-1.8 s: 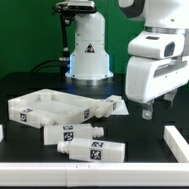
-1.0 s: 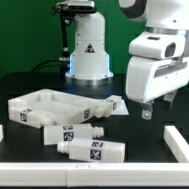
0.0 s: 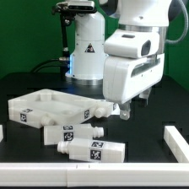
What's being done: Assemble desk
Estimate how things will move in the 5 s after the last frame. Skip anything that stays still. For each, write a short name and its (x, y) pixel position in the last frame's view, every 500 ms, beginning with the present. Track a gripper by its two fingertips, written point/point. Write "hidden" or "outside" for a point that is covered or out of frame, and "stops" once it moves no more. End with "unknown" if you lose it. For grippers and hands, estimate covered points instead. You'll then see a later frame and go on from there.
white desk leg: (72, 134) (72, 134) (72, 134) (72, 134) (73, 132) (79, 127) (91, 119) (102, 112) (115, 105) (128, 98) (136, 97)
gripper: (128, 117)/(141, 108) (110, 119)/(119, 108) (100, 120)/(107, 110) (75, 127)/(83, 115) (77, 138)/(84, 125) (79, 134)/(82, 128) (106, 116)/(106, 111) (113, 113)/(112, 108) (125, 105)/(120, 101) (144, 95)/(136, 92) (146, 97)/(136, 94)

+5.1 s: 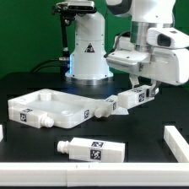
white desk leg: (137, 97) (139, 98) (138, 99) (136, 103) (137, 106) (138, 108) stops
gripper: (150, 95)/(140, 92) (149, 96)/(140, 93) (148, 97)/(137, 95) (144, 100)/(134, 98) (144, 102)/(133, 100) (146, 105)/(134, 103) (145, 99)/(121, 92) (145, 101)/(119, 93) (148, 109)/(125, 97) (145, 109)/(129, 96) (135, 109)/(138, 95)

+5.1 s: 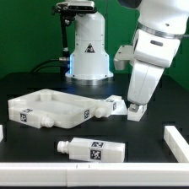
white desk leg: (93, 150) (93, 150) (93, 150) (93, 150) (93, 150) (93, 150) (93, 150) (94, 147) (96, 143) (98, 139) (111, 130)
gripper: (135, 109)/(138, 95) (121, 112)/(134, 98) (120, 114)/(134, 100) (120, 119)/(132, 104) (115, 134)/(129, 116) (105, 143)/(116, 125) (84, 151)/(96, 133) (87, 155)/(98, 138) (91, 150)/(95, 142) (91, 135)/(100, 129) (98, 128)/(109, 123)

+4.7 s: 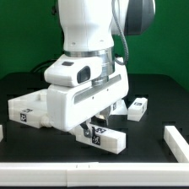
white desk leg: (98, 137) (120, 124) (141, 111) (157, 102) (164, 100) (167, 103) (167, 110) (168, 114) stops
gripper: (92, 135)/(100, 129) (119, 113)/(130, 109) (125, 111)/(136, 108) (153, 95)/(165, 94) (161, 95)/(173, 94) (161, 98)/(173, 97) (164, 106)/(175, 105) (158, 105)/(178, 103) (144, 90)/(171, 88) (119, 93)/(144, 88) (107, 94)/(132, 89)

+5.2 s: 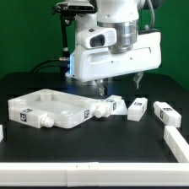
white desk leg: (30, 117) (30, 117) (30, 117) (30, 117) (30, 117) (30, 117) (30, 117) (30, 117) (27, 118) (21, 120) (14, 123)
white desk top: (56, 107) (56, 107) (56, 107) (56, 107) (56, 107) (56, 107) (56, 107) (56, 107) (52, 109) (46, 111) (41, 112)
gripper: (104, 94)/(129, 89) (85, 95)/(111, 90) (76, 100)/(97, 93) (73, 101)/(93, 95) (63, 103)/(80, 96) (62, 103)/(79, 97) (62, 103)/(79, 97) (67, 100)/(84, 92) (64, 108)/(81, 101) (54, 110)/(70, 104) (61, 108)/(64, 107)

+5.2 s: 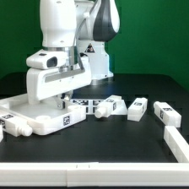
white desk top: (39, 113) (56, 104) (56, 104) (78, 113) (99, 122) (118, 132) (123, 144) (124, 147) (125, 149) stops
gripper: (62, 108)/(63, 107) (78, 99)/(79, 99) (78, 99)/(80, 98) (100, 100)/(101, 100) (109, 108)/(109, 107) (116, 116)/(116, 115) (121, 132)/(120, 131) (120, 133)/(119, 132) (125, 135)/(124, 134) (126, 141)/(122, 129) (130, 133)/(128, 119)

